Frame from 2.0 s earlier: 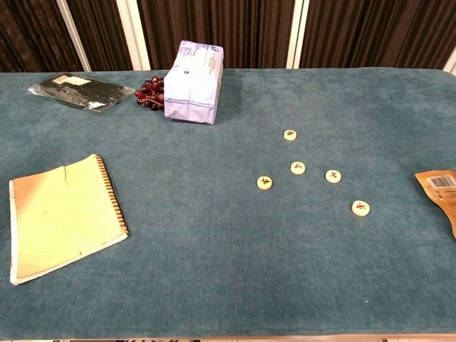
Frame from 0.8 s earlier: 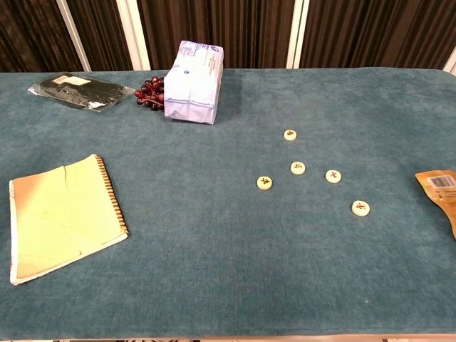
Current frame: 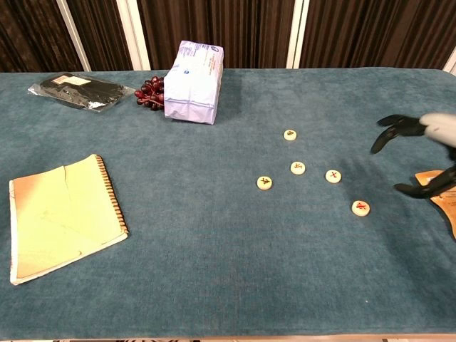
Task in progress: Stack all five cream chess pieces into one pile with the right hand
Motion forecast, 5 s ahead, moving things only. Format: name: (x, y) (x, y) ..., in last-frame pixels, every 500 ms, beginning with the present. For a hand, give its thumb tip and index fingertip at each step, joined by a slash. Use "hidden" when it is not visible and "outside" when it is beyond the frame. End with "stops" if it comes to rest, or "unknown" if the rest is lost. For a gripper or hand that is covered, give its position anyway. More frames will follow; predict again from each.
cream chess piece with red character: (361, 208) (361, 208) (361, 208) (361, 208) (361, 209) (363, 211) (355, 194) (337, 173) (336, 172) stops
right robot hand: (395, 187)/(373, 152) (376, 208)/(358, 179) (373, 215)/(358, 191) (370, 219)/(358, 199) (365, 220)/(356, 202) (364, 220)/(357, 204) (355, 203)/(350, 186) (339, 181)/(333, 166) (336, 178)/(331, 165) stops

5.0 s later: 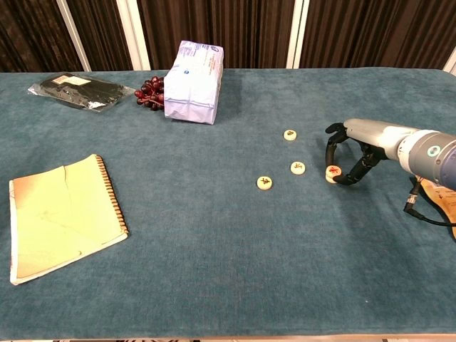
right robot hand: (334, 178)/(329, 166) (334, 178)/(329, 165) (334, 177)/(328, 165) (332, 176)/(325, 165) (330, 178)/(323, 167) (332, 179)/(325, 167) (326, 176)/(319, 164) (304, 168)/(298, 157) (298, 170)/(293, 160) (300, 173)/(296, 162) (300, 174)/(296, 163)

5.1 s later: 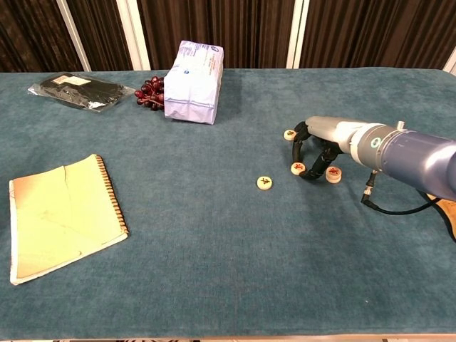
cream chess piece with red character: (298, 169) (297, 170) (299, 150) (327, 158) (335, 166) (337, 170) (334, 167) (332, 166) stops
right robot hand: (300, 175)/(296, 163) (299, 175)/(296, 164) (301, 156)/(296, 143) (330, 164)/(325, 151) (338, 172)/(333, 160) (339, 175)/(334, 163) (337, 173)/(332, 161) (335, 171)/(330, 159) (333, 172)/(328, 160) (335, 170)/(328, 159) (329, 170)/(321, 157)

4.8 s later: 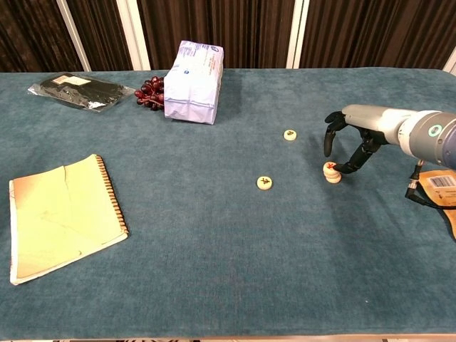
right robot hand: (334, 167)/(327, 155) (322, 175)/(312, 160) (325, 180)/(315, 166) (327, 184)/(317, 170) (329, 185)/(320, 171) (331, 185)/(322, 172) (333, 185)/(324, 171) (331, 183)/(322, 170) (317, 181)/(308, 168) (298, 181)/(289, 167) (280, 186)/(271, 171)

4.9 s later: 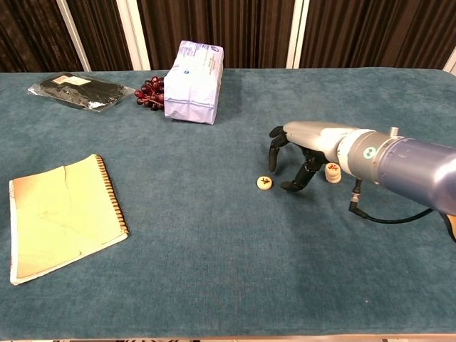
cream chess piece with black character: (264, 183) (264, 183) (264, 183) (264, 185) (263, 183) (300, 157) (330, 161) (337, 165) (334, 165) stops
right robot hand: (281, 185)/(272, 170) (273, 188)/(264, 176) (269, 189)/(261, 177) (267, 191)/(261, 179) (265, 189)/(259, 176) (303, 163)/(297, 150) (333, 167)/(326, 155) (339, 170)/(333, 158) (336, 171)/(330, 159) stops

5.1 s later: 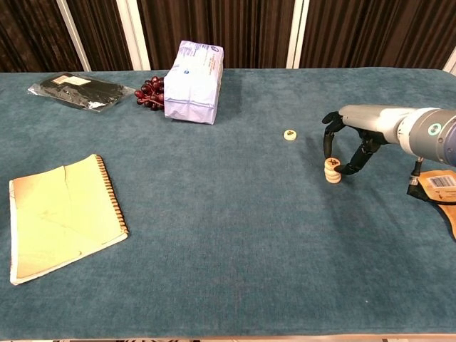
right robot hand: (335, 169)/(328, 157) (333, 164)/(324, 151) (312, 140)/(301, 123) (304, 128)/(294, 111) (304, 124)/(295, 109) (301, 129)/(293, 114) (298, 134)/(291, 119) (295, 137)/(290, 125) (294, 139)/(290, 128) (293, 140)/(289, 130) (292, 141)/(289, 133)

